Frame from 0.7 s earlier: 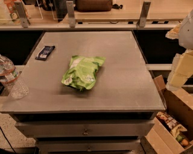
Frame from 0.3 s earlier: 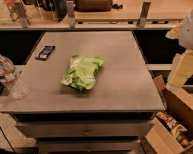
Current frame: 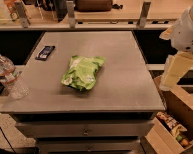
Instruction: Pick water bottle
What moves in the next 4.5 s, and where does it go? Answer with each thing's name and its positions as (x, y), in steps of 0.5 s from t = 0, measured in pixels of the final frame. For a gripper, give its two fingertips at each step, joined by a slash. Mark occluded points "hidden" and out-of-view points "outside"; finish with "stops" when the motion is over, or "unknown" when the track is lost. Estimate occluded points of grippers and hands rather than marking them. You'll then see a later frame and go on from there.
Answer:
robot gripper: (165, 88)/(161, 37) (128, 86)/(127, 38) (97, 85)/(98, 39) (71, 86)/(74, 42) (51, 89)/(54, 47) (34, 93)/(36, 51) (20, 97)/(23, 54) (9, 97)/(12, 57) (4, 92)/(5, 61) (0, 86)/(2, 62)

